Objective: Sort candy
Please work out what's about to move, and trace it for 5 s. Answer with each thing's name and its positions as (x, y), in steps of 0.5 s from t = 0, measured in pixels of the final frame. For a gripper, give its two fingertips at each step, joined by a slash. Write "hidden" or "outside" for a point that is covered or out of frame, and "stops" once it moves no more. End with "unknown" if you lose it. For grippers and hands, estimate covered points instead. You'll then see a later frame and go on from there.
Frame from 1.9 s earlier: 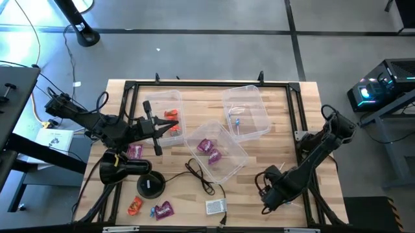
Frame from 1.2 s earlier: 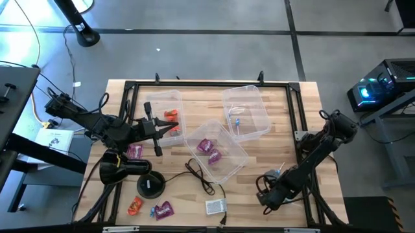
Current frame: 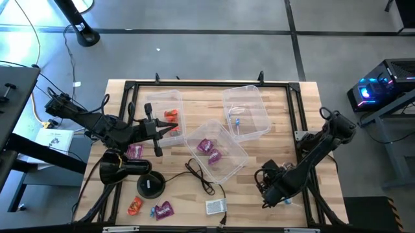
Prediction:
clear plastic container: (165, 118) (165, 118) (165, 118) (165, 118) (165, 118) (165, 118) (165, 118) (149, 106) stops
clear plastic container: (216, 151) (216, 151) (216, 151) (216, 151) (216, 151) (216, 151) (216, 151) (196, 133) (193, 131) stops
red candy packet: hidden hidden hidden hidden hidden hidden hidden (210, 146) (196, 134) (171, 101) (156, 100)
robot's left gripper: (178, 125)/(178, 125) (178, 125)/(178, 125) (178, 122)/(178, 122) (178, 119)/(178, 119) (179, 121)/(179, 121) (178, 122)/(178, 122) (179, 121)/(179, 121) (179, 119)/(179, 119) (180, 118)/(180, 118) (179, 117)/(179, 117) (179, 115)/(179, 115)
robot's right gripper: (269, 179)/(275, 176) (263, 189)/(270, 183) (259, 179)/(259, 178) (268, 187)/(273, 183) (267, 195)/(277, 190) (275, 192)/(280, 190) (252, 183)/(253, 183) (209, 149)/(209, 148) (191, 132)/(192, 131) (166, 100)/(166, 99) (150, 103)/(152, 95)

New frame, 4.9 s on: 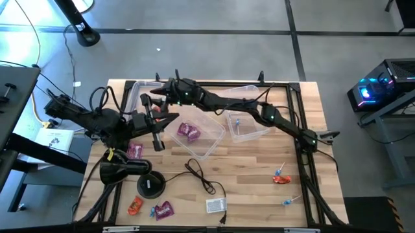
red candy packet: (155, 98) (159, 110) stops
red candy packet: (281, 179) (281, 179) (281, 179) (281, 179) (281, 179) hidden hidden hidden hidden (202, 149) (182, 97)
robot's left gripper: (179, 114)/(179, 114) (179, 117)/(179, 117) (179, 119)/(179, 119) (178, 118)/(178, 118) (179, 114)/(179, 114) (181, 116)/(181, 116) (181, 118)/(181, 118) (181, 118)/(181, 118) (181, 117)/(181, 117) (179, 125)/(179, 125) (175, 132)/(175, 132)
robot's right gripper: (148, 100)/(151, 93) (167, 109)/(168, 99) (202, 113)/(202, 102) (234, 123)/(238, 112) (260, 158)/(264, 149) (279, 181)/(285, 172) (282, 183)/(287, 173) (282, 185)/(286, 177) (269, 186)/(270, 184) (202, 148)/(202, 147) (181, 97)/(181, 96)

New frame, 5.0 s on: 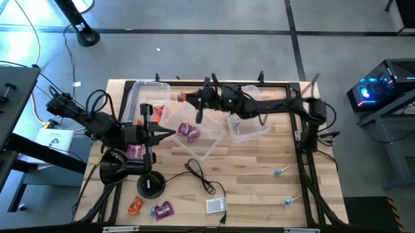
red candy packet: (182, 97) (160, 93) (154, 113) stops
robot's right gripper: (181, 97)/(181, 96) (160, 94)/(162, 90) (161, 103)/(163, 93) (205, 114)/(205, 104) (241, 131)/(244, 120) (266, 164)/(270, 155) (282, 170)/(289, 164) (278, 175)/(286, 171) (280, 179)/(287, 173) (280, 175)/(282, 166) (281, 177)/(282, 168)

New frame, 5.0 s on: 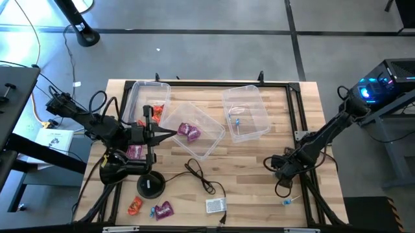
blue lollipop: hidden (276, 173) (265, 180) (254, 142) (244, 112) (238, 111) stops
robot's right gripper: (281, 177)/(282, 168) (278, 177)/(279, 175) (266, 183)/(266, 183) (244, 135)/(244, 135) (242, 116)/(244, 115) (236, 131)/(240, 123) (259, 184)/(262, 175) (285, 205)/(289, 197) (290, 206)/(292, 198) (289, 201)/(290, 196) (276, 192)/(276, 192)

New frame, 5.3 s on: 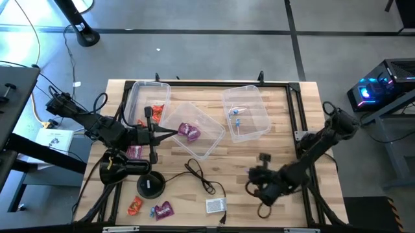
robot's left gripper: (178, 132)/(178, 132) (178, 132)/(178, 132) (180, 127)/(180, 127) (180, 124)/(180, 124) (170, 95)/(173, 101) (171, 104)/(176, 113) (162, 117)/(167, 125) (153, 133)/(158, 141) (140, 144)/(145, 150) (138, 149)/(143, 154) (142, 157)/(147, 163)
robot's right gripper: (249, 171)/(249, 171) (244, 136)/(244, 136) (242, 107)/(244, 105) (237, 105)/(241, 98) (236, 107)/(240, 99) (220, 116)/(222, 108) (205, 128)/(206, 120) (202, 134)/(201, 125) stops

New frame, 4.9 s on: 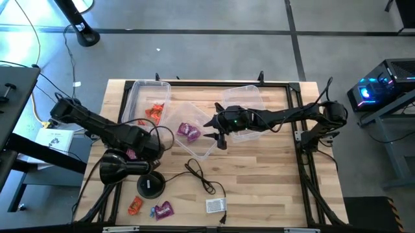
clear plastic container: (193, 131) (193, 131) (193, 131) (195, 131) (200, 130) (203, 130) stops
robot's left gripper: (145, 156)/(149, 162) (138, 152)/(143, 158) (134, 151)/(139, 157) (139, 156)/(140, 157) (157, 154)/(157, 154) (163, 150)/(163, 150) (152, 148)/(153, 151) (148, 144)/(152, 155) (150, 150)/(152, 155) (152, 150)/(152, 150) (161, 142)/(161, 142)
robot's right gripper: (204, 135)/(204, 127) (204, 137)/(204, 128) (204, 139)/(204, 131) (207, 147)/(207, 139) (208, 150)/(207, 142) stops

